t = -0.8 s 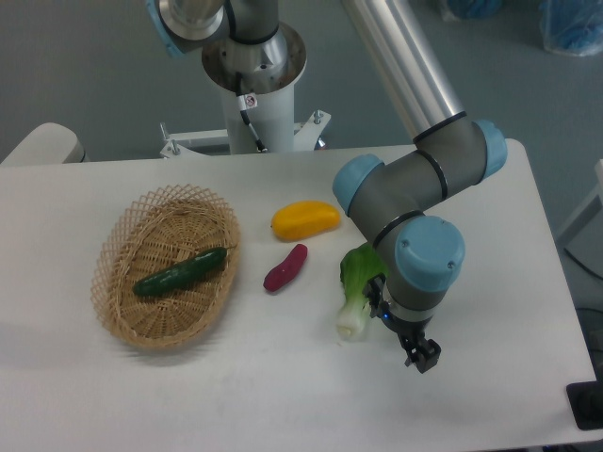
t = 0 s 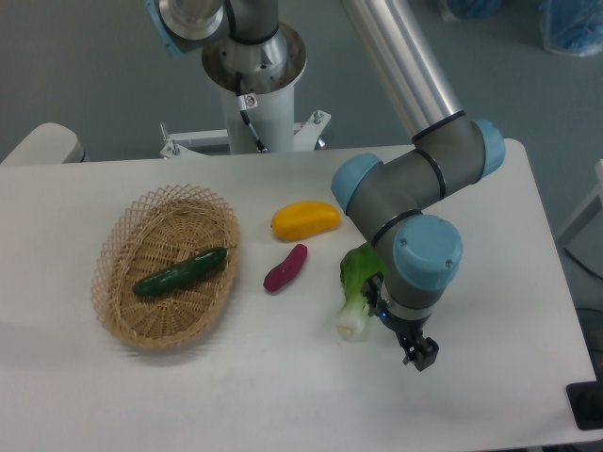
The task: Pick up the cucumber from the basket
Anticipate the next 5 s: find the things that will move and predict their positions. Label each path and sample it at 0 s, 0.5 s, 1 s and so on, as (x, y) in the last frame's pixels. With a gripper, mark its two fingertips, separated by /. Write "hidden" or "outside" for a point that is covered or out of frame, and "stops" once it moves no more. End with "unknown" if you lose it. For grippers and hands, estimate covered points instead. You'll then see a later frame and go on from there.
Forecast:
dark green cucumber: (180, 273) (180, 273) (180, 273) (180, 273) (180, 273) (180, 273) (178, 274) (179, 278) (206, 289) (262, 312) (318, 336)
gripper: (409, 359)/(377, 315) (390, 350)/(357, 307) (315, 324)/(284, 282) (244, 299)/(217, 257) (206, 283)/(178, 245) (203, 282)/(176, 244) (194, 276)/(181, 260) (190, 275)/(184, 269) (213, 284)/(207, 278) (271, 306)/(263, 300) (333, 334)/(325, 327)

